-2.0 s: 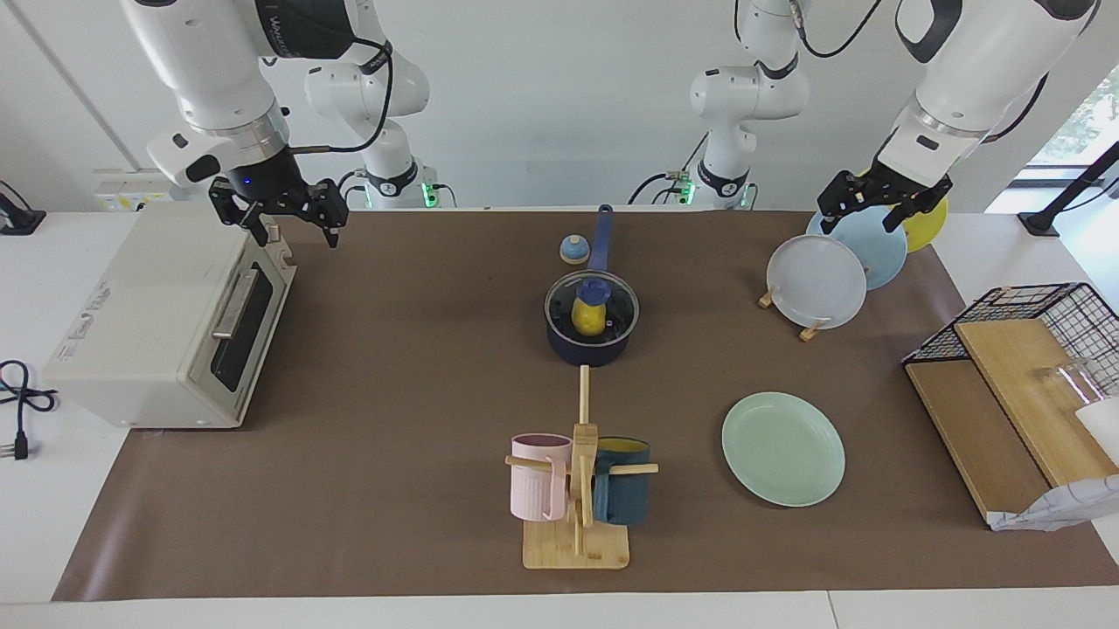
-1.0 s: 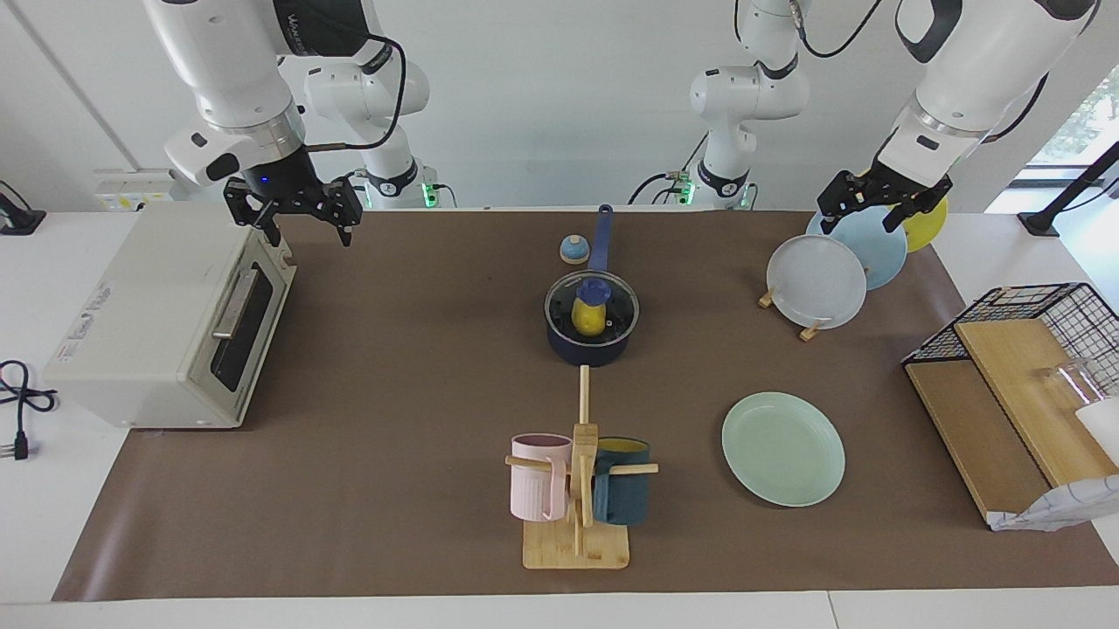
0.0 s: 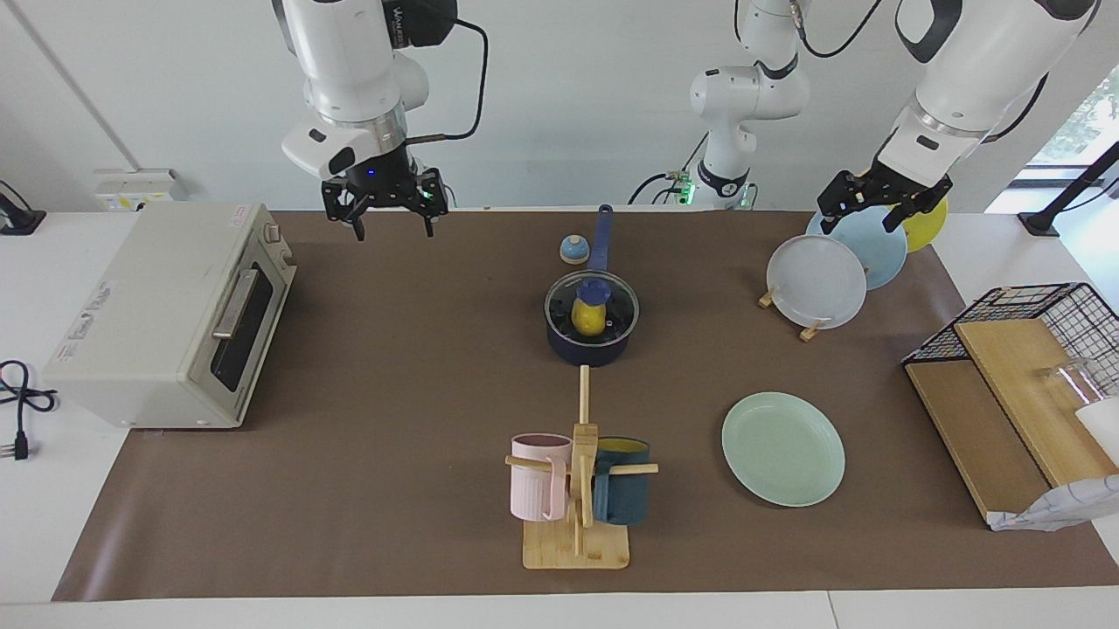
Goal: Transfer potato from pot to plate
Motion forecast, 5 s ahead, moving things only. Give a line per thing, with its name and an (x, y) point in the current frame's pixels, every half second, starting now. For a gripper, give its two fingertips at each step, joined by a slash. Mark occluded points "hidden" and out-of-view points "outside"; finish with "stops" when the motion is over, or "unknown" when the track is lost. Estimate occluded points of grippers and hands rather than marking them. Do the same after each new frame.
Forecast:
glass lid with blue knob: (591, 308) (591, 308) (591, 308) (591, 308) (591, 308) (591, 308) (591, 308) (590, 306) (539, 323) (446, 362) (386, 376)
robot's left gripper: (829, 229)/(887, 226) (829, 229)/(887, 226) (829, 229)/(887, 226) (829, 229)/(887, 226) (829, 229)/(887, 226) (827, 229)/(885, 227) (827, 229)/(885, 227) (827, 229)/(885, 227) (827, 229)/(885, 227) (746, 236)/(804, 236) (601, 276)/(650, 270)
robot's right gripper: (361, 237)/(424, 233) (479, 236)/(538, 234) (576, 257)/(630, 254) (577, 291)/(627, 288) (571, 298)/(619, 295) (566, 296)/(614, 293) (568, 297)/(611, 294) (574, 297)/(607, 295) (522, 308)/(558, 304) (427, 348)/(465, 342) (361, 366)/(399, 359)

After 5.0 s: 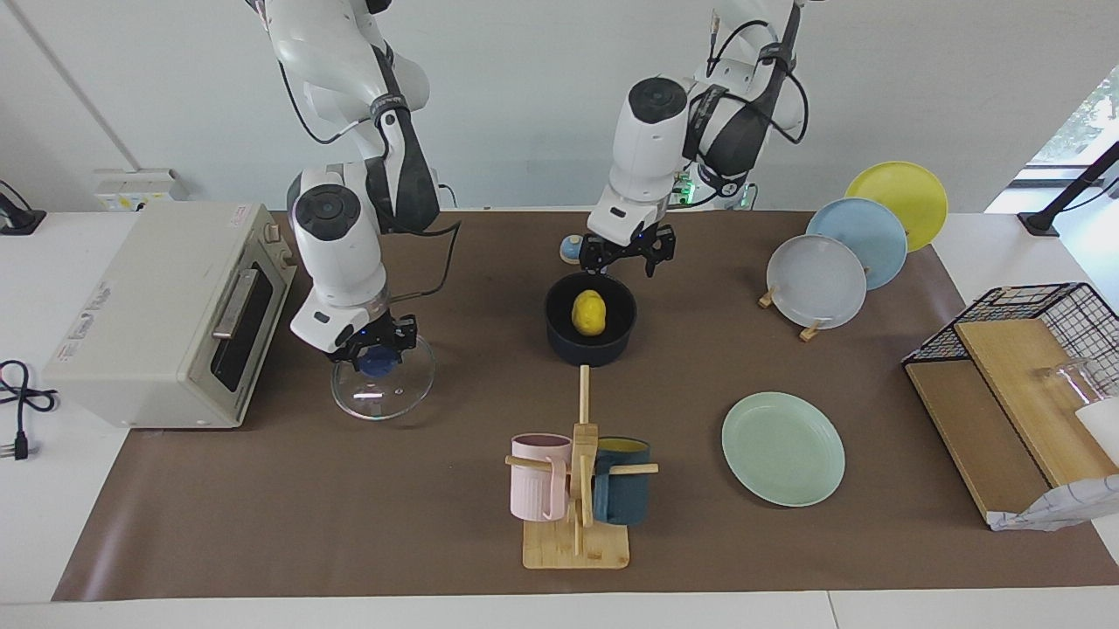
yellow potato: (589, 313) (589, 313) (589, 313) (589, 313) (589, 313) (589, 313) (584, 316) (592, 310) (609, 309) (753, 384) (790, 435)
robot's left gripper: (596, 281)/(645, 274) (582, 307)/(628, 299) (570, 313)/(615, 305) (566, 316)/(610, 307) (566, 317)/(610, 308) (563, 313)/(604, 306) (571, 314)/(596, 309) (577, 308)/(603, 303) (618, 311)/(645, 304) (764, 377)/(790, 371) (781, 439)/(807, 433)
robot's right gripper: (360, 367)/(397, 360) (360, 364)/(394, 357) (356, 362)/(394, 355) (342, 359)/(394, 349) (321, 324)/(380, 315) (298, 254)/(362, 251) (270, 244)/(334, 244) (267, 244)/(331, 245) (266, 244)/(330, 245) (260, 244)/(324, 245) (251, 245)/(315, 248)

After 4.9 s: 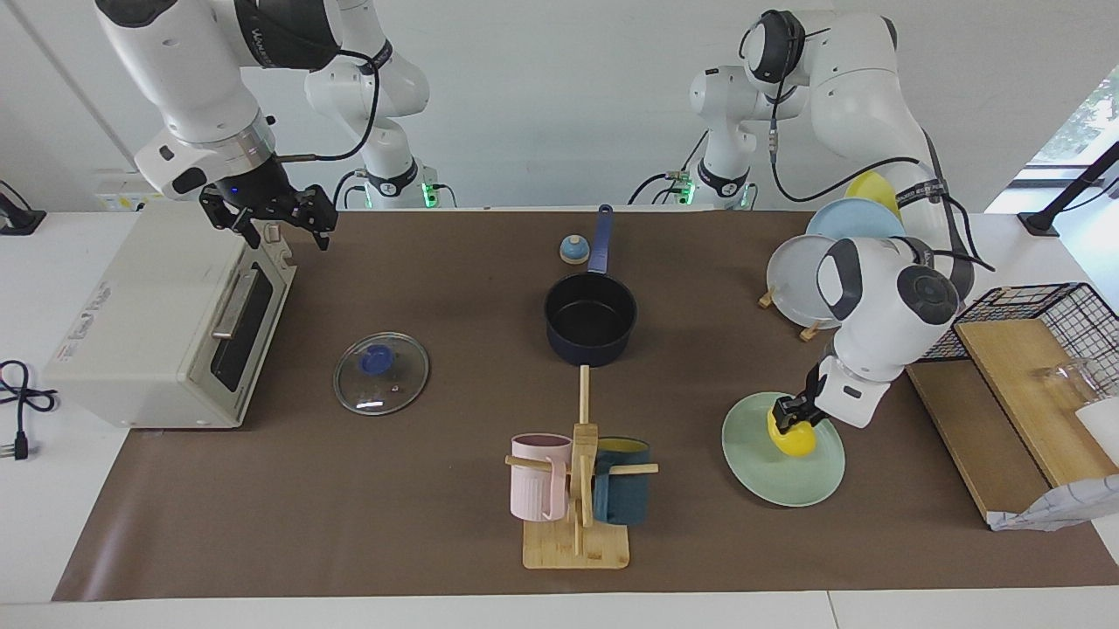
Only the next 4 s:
yellow potato: (790, 432) (789, 447) (785, 451) (779, 448) stops
robot's left gripper: (781, 432)/(808, 426) (781, 442)/(807, 437) (774, 440)/(818, 432) (838, 373)/(889, 367) (873, 258)/(931, 254) (851, 227)/(908, 227) (854, 217)/(915, 217) (847, 229)/(907, 228) (842, 229)/(900, 227)

